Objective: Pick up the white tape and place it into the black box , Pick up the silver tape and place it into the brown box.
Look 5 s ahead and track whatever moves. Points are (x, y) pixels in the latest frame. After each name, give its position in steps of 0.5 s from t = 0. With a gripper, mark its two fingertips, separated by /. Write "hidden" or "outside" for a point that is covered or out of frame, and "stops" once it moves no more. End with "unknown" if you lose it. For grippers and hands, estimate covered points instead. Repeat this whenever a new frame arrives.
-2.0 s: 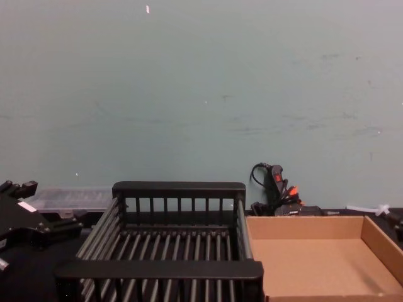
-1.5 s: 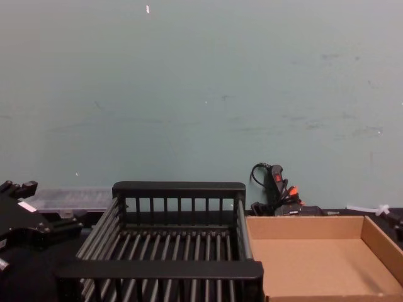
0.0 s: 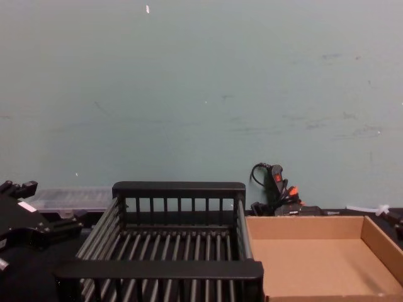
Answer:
robot's right gripper: (391, 210)/outside (391, 212)/outside (389, 211)/outside (380, 238)/outside (373, 285)/outside outside outside outside outside outside outside

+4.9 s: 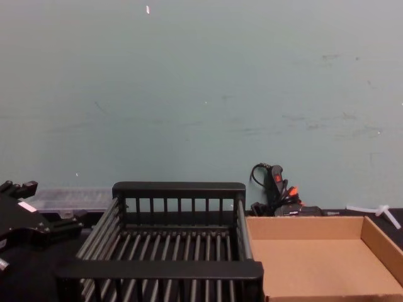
silver tape roll: hidden hidden hidden hidden (359, 301) (367, 257) (369, 211) (354, 204) (334, 220) (326, 232) (325, 241)
robot's right gripper: outside outside outside outside outside/(377, 301) (375, 232)/(383, 229) (378, 188)/(387, 184) (356, 174)/(364, 172) (333, 200)/(341, 197) (331, 219)/(338, 217) (330, 225)/(337, 223)

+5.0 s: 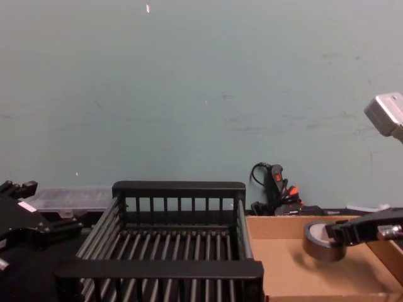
silver tape roll: (325, 241) (325, 257) stops
robot's right gripper: (330, 225)/(337, 223) (325, 226)/(341, 221) (316, 229)/(349, 218) (314, 229)/(352, 217) (314, 224)/(352, 212) (315, 231)/(354, 219) (305, 257)/(344, 239) (292, 294)/(330, 267) outside/(309, 296) outside outside

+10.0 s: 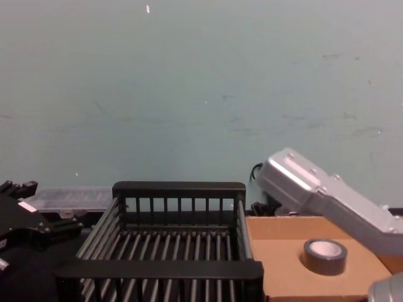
white tape roll: hidden hidden (228, 249) (225, 220) (216, 195) (199, 200) (184, 217) (179, 228) (183, 261) (186, 265) (186, 265)
robot's right gripper: outside outside (238, 239)/(242, 235) (239, 182)/(244, 179) (232, 162)/(237, 159) (213, 170)/(217, 167) (196, 191)/(200, 188) (194, 202)/(198, 199) (191, 203)/(199, 197) (182, 210)/(205, 192) (176, 214)/(211, 188)

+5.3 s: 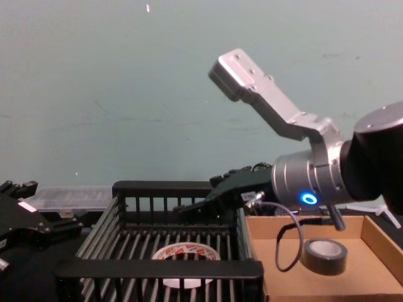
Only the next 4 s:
robot's right gripper: (177, 206)/(212, 180) (215, 182)/(252, 156) (282, 185)/(321, 157) (321, 201)/(360, 169) (329, 212)/(368, 178) stops

